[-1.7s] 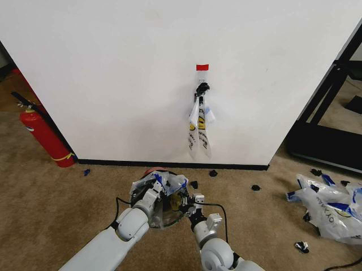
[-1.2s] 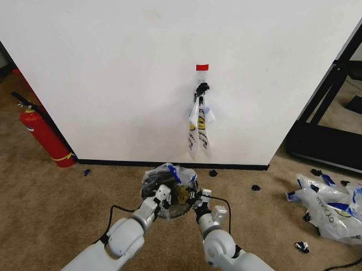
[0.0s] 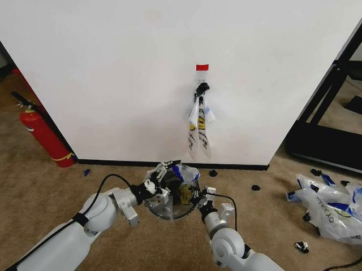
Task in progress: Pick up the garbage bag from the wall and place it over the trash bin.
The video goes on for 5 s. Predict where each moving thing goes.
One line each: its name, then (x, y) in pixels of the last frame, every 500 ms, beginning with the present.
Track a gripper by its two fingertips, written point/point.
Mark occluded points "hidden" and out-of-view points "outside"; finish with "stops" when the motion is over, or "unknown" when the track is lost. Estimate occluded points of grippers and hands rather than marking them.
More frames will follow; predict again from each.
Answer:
red trash bin with black rim: (171, 194) (170, 196) (169, 198) (168, 201) (166, 203) (164, 201) (165, 196) (163, 200) (165, 201) (172, 191) (172, 186)
translucent garbage bag with blue handles: (173, 191) (171, 193) (170, 195) (168, 196) (166, 197) (164, 197) (166, 193) (165, 198) (167, 197) (173, 188) (173, 183)
robot's left gripper: (179, 162)/(181, 181) (183, 165)/(182, 178) (181, 169)/(181, 171) (174, 155)/(174, 155) (166, 153)/(166, 153) (166, 155)/(166, 155) (157, 139)/(159, 146) (159, 148)/(168, 164) (165, 141)/(172, 161) (165, 129)/(184, 143) (183, 181)/(194, 188)
robot's right gripper: (192, 183)/(192, 183) (190, 183)/(190, 183) (191, 185)/(191, 185) (189, 188)/(189, 188) (186, 187)/(186, 187) (184, 186)/(184, 186) (188, 183)/(188, 183) (186, 186)/(186, 186) (186, 189)/(186, 189) (195, 183)/(195, 183) (198, 174)/(198, 174)

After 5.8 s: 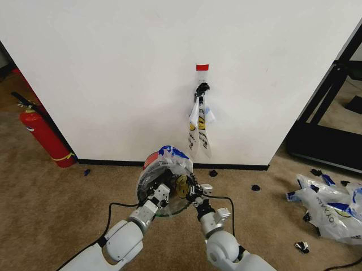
red trash bin with black rim: (165, 185) (159, 186) (153, 188) (148, 190) (148, 193) (147, 196) (147, 196) (149, 194) (157, 191) (165, 188) (171, 188)
translucent garbage bag with blue handles: (166, 182) (160, 183) (154, 184) (150, 186) (149, 189) (148, 192) (148, 190) (149, 188) (158, 186) (166, 184) (173, 186)
robot's left gripper: (168, 182)/(168, 182) (164, 184)/(164, 184) (165, 181)/(165, 181) (157, 177)/(157, 177) (146, 176)/(146, 176) (160, 178)/(160, 178) (153, 178)/(153, 178) (163, 182)/(163, 182) (158, 173)/(158, 173) (162, 188)/(162, 188) (156, 146)/(166, 152)
robot's right gripper: (189, 175)/(189, 175) (186, 175)/(186, 175) (177, 176)/(177, 176) (173, 180)/(173, 180) (173, 182)/(173, 182) (173, 185)/(173, 185) (173, 185)/(173, 185) (173, 182)/(173, 182) (182, 181)/(182, 181) (185, 179)/(185, 179) (193, 181)/(193, 181)

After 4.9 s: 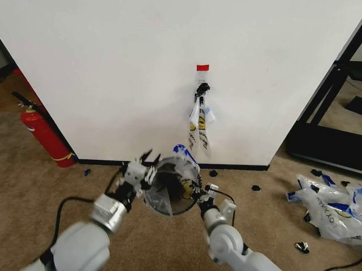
red trash bin with black rim: (172, 186) (167, 197) (162, 208) (164, 201) (166, 195) (174, 182) (185, 171) (186, 180) (188, 190) (191, 194) (194, 195)
translucent garbage bag with blue handles: (173, 183) (170, 196) (167, 209) (168, 202) (169, 195) (175, 182) (184, 171) (186, 179) (187, 186) (190, 189) (194, 190)
robot's left gripper: (151, 152)/(159, 156) (156, 138)/(169, 155) (153, 147)/(165, 165) (148, 145)/(160, 162) (148, 134)/(164, 148) (121, 119)/(143, 127) (105, 148)/(123, 159) (114, 163)/(129, 176) stops
robot's right gripper: (194, 180)/(193, 180) (189, 185)/(189, 185) (184, 186)/(184, 186) (185, 184)/(185, 184) (186, 181)/(186, 181) (197, 172)/(197, 172) (205, 167)/(205, 167) (204, 188)/(204, 187) (209, 196)/(209, 196) (214, 195)/(214, 195) (222, 202)/(214, 195)

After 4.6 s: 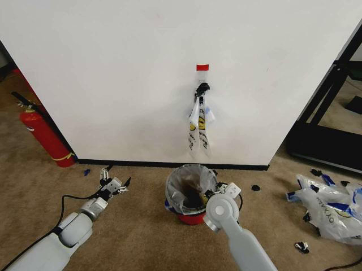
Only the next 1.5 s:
robot's left gripper: (114, 165)/(129, 177) (112, 162)/(128, 175) (115, 137)/(140, 140) (105, 141)/(132, 143)
robot's right gripper: (214, 195)/(213, 195) (226, 200)/(216, 193) (259, 151)/(233, 154) (271, 164)/(242, 166)

